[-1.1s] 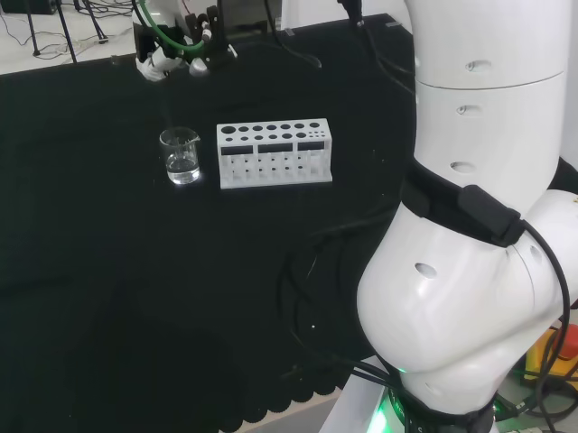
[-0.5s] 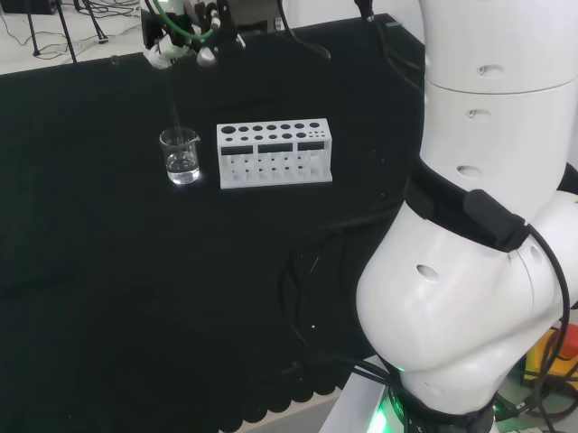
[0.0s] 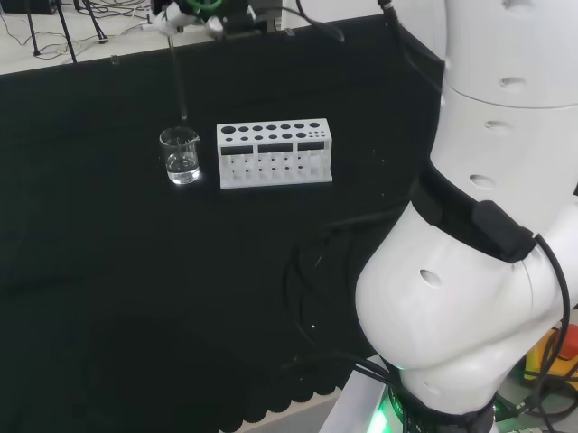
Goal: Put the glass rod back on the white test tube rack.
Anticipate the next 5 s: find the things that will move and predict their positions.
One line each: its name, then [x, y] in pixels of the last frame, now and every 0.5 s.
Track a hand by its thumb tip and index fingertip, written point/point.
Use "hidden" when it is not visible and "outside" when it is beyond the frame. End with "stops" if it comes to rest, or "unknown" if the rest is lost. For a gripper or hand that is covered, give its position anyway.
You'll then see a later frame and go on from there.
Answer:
clear glass rod: [176, 72] [215, 58] [260, 66] [258, 67] [256, 69] [253, 74] [252, 83] [254, 97] [256, 107] [257, 112] [258, 116]
robot hand with white fingertips: [162, 23]/[170, 29] [203, 8]/[211, 14] [250, 16]/[257, 23] [248, 19]/[255, 25] [245, 21]/[252, 27] [243, 27]/[250, 33] [242, 37]/[249, 42] [245, 51]/[252, 57] [248, 62]/[255, 68] [250, 67]/[257, 73] [252, 71]/[259, 77]

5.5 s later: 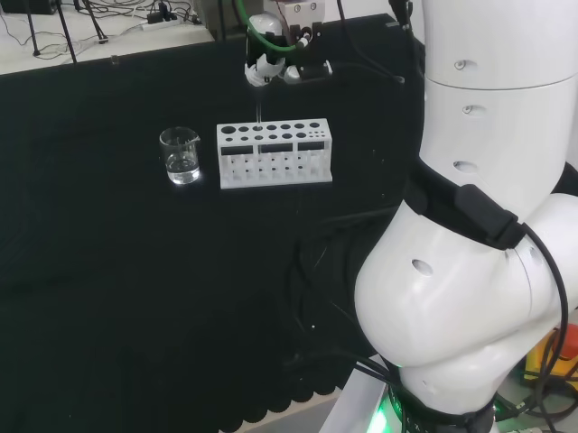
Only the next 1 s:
robot hand with white fingertips: [254, 75]/[261, 81] [253, 76]/[262, 82] [243, 60]/[264, 84]

